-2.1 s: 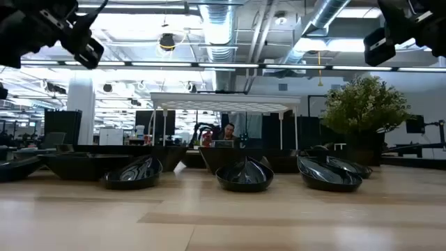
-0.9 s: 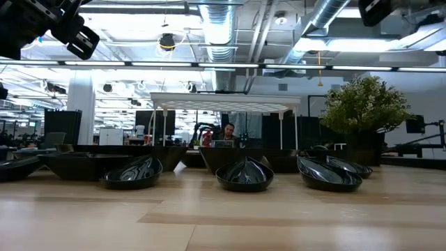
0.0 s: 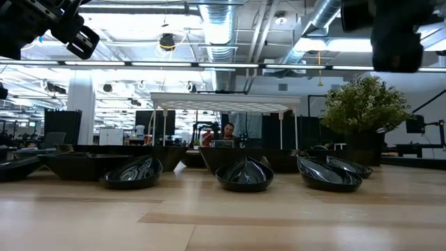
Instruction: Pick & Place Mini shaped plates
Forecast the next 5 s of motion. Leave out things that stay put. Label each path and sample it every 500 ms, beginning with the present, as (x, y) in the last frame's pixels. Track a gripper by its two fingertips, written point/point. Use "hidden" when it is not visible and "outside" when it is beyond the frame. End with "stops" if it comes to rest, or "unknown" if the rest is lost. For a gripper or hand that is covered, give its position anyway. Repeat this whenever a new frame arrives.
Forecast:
right gripper: (382, 46)/(387, 46) (382, 80)/(387, 81) (381, 108)/(387, 110) (377, 109)/(387, 115) (369, 121)/(383, 130) (357, 149)/(373, 157) (342, 160)/(355, 170) (342, 164)/(351, 172) (342, 164)/(356, 173) (343, 165)/(359, 174) (348, 167)/(358, 173)

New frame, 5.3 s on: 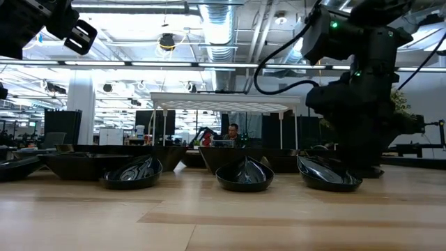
black marbled teardrop mini plate: (358, 168) (358, 168) (358, 168) (350, 160) (344, 146) (307, 65) (267, 33) (270, 40) (279, 55) (279, 72) (276, 89)
right gripper: (351, 169)/(358, 173) (351, 169)/(358, 172) (352, 169)/(358, 172) (350, 161)/(355, 164) (348, 147)/(353, 149) (314, 65)/(318, 67) (273, 35)/(277, 38) (274, 41)/(277, 43) (283, 54)/(286, 56) (283, 72)/(285, 74) (279, 88)/(282, 90)

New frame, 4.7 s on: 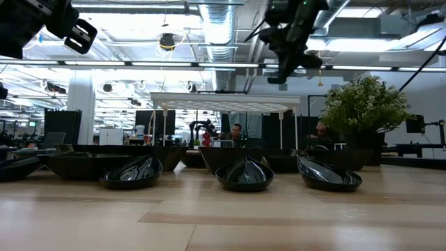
black marbled teardrop mini plate: (277, 79) (275, 95) (277, 96) (276, 96) (275, 97) stops
right gripper: (280, 79)/(283, 81) (279, 94)/(282, 96) (280, 95)/(283, 97) (279, 95)/(282, 97) (277, 96)/(280, 98) stops

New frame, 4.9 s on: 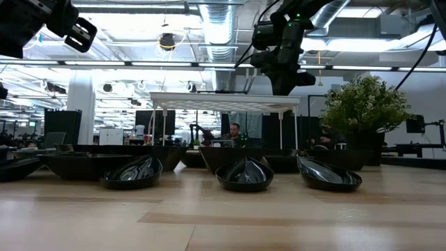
right gripper: (277, 99)/(282, 100) (278, 99)/(282, 100) (278, 99)/(282, 100) (277, 99)/(282, 100) (275, 98)/(284, 100) (272, 98)/(286, 100) (273, 84)/(283, 89) (278, 56)/(286, 61) (282, 28)/(290, 38) (293, 30)/(303, 39) (312, 55)/(323, 63)

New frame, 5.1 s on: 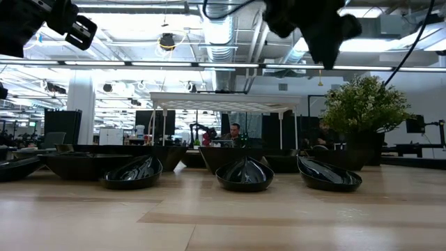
black marbled teardrop mini plate: (329, 176) (329, 176) (329, 176) (329, 176) (329, 176) (329, 176) (328, 176) (324, 175) (322, 174) (325, 174) (323, 154)
right gripper: (316, 63)/(328, 70) (330, 100)/(347, 110) (338, 135)/(355, 145) (321, 139)/(337, 148) (318, 146)/(335, 155) (325, 162)/(341, 170) (325, 173)/(341, 180) (320, 177)/(335, 183) (322, 178)/(331, 184) (322, 176)/(330, 181) (320, 153)/(327, 157)

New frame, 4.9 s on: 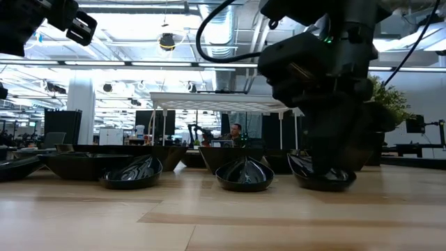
black marbled teardrop mini plate: (321, 174) (329, 78) (316, 27) (292, 14) (284, 36) (279, 60) (275, 79) (275, 87) (275, 91) stops
right gripper: (318, 172)/(325, 176) (328, 77)/(335, 81) (317, 27)/(323, 30) (295, 14)/(299, 17) (286, 36)/(290, 39) (281, 60)/(284, 62) (276, 79)/(279, 81) (275, 87)/(279, 89) (275, 90)/(279, 92) stops

